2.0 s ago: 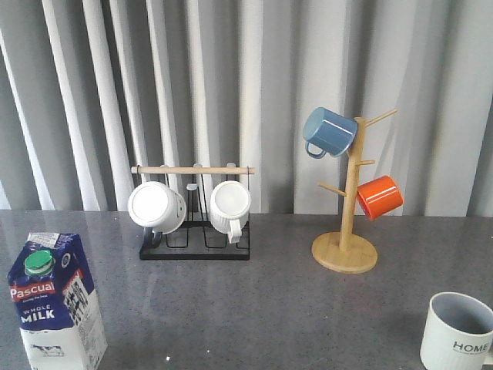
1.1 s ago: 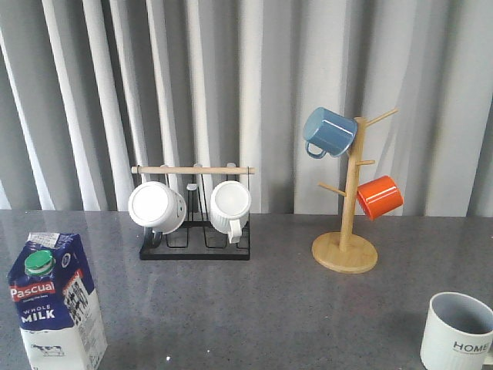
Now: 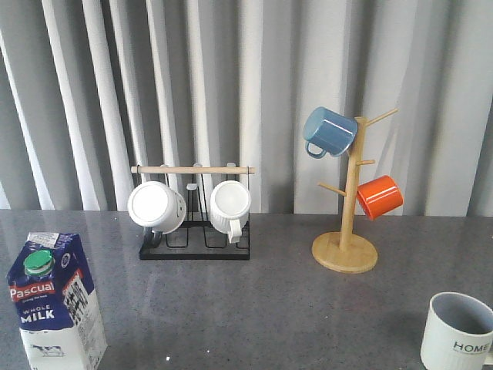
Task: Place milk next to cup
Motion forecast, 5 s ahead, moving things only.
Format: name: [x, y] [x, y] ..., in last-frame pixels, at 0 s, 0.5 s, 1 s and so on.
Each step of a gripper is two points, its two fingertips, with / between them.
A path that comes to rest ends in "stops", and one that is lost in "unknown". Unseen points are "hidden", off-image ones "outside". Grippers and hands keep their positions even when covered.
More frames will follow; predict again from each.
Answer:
white HOME mug: [461, 333] [461, 333] [461, 333] [461, 333] [461, 333] [461, 333] [461, 333] [461, 333] [467, 332] [394, 309] [323, 316]
robot's right gripper: outside outside outside outside outside outside outside outside outside [439, 296]/[441, 296] [346, 330]/[349, 330]

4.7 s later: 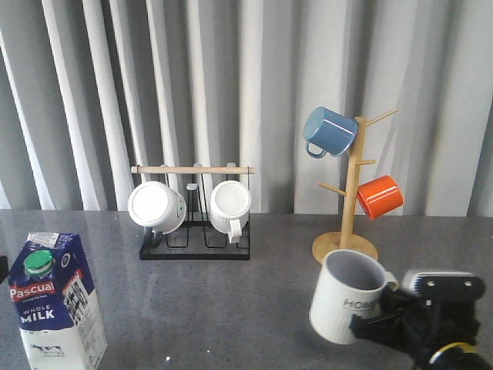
white HOME mug: [350, 297] [307, 327] [303, 328] stops
robot's left gripper: outside outside outside outside outside outside outside outside outside outside/[51, 265] [16, 284]/[69, 283]
robot's right gripper: [386, 296]/[388, 296] [344, 328]/[346, 328] [335, 329]/[343, 329] [342, 339]/[360, 336] [392, 317]/[413, 313] outside outside stops

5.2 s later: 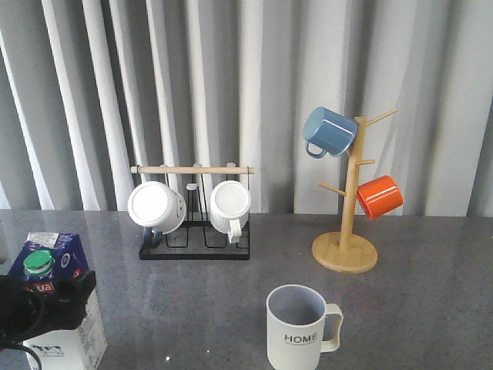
blue and white milk carton: [58, 305] [62, 304] [64, 304] [80, 254] [123, 253] [184, 285] [221, 303] [221, 303] [221, 303] [224, 303] [226, 304]
robot's left gripper: [25, 293]/[77, 291] [39, 294]/[65, 292] [40, 294]/[65, 292] [48, 272]/[73, 266] [110, 228]/[140, 224] [197, 274]/[224, 273] [207, 288]/[233, 286] [207, 288]/[233, 286] [207, 288]/[233, 286] [200, 291]/[245, 287] [197, 235]/[250, 231]

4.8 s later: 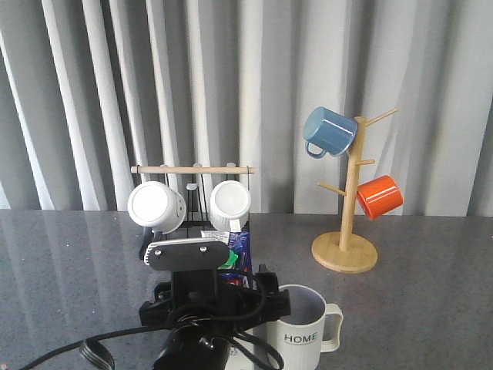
robot's left gripper: [202, 287]/[254, 283] [177, 154]/[192, 152] [198, 112]/[198, 112] [291, 285]/[291, 285] outside outside outside outside outside stops

